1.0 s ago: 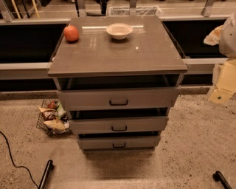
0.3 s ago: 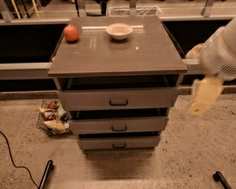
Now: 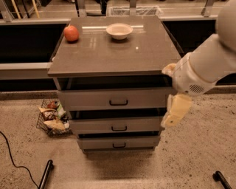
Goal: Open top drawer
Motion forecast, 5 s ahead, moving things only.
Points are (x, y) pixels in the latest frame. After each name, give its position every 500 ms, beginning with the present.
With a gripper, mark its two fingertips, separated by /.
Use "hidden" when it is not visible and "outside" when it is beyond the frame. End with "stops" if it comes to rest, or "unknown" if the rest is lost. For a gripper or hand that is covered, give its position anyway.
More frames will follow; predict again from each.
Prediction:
robot gripper: (166, 126)/(162, 71) (147, 133)/(144, 83) (145, 134)/(142, 85) (146, 131)/(141, 88) (149, 127)/(143, 88) (148, 122)/(144, 84) (148, 116)/(144, 80) (144, 115)/(141, 82) (142, 115)/(139, 85) (140, 110)/(138, 90) (140, 109)/(138, 93)

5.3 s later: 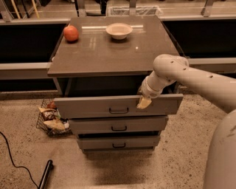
gray drawer with black handle: (118, 95) (118, 95) (118, 94) (118, 94) (118, 95) (119, 96) (119, 97) (119, 102) (119, 107) stops
robot gripper: (140, 108)/(138, 94) (140, 108)/(138, 94) (139, 107)/(138, 94) (142, 115)/(138, 86) (141, 121)/(135, 87) (140, 123)/(132, 92) (136, 118)/(132, 99) (133, 121)/(129, 109) (131, 127)/(126, 116) (131, 128)/(127, 117) (130, 131)/(126, 119)

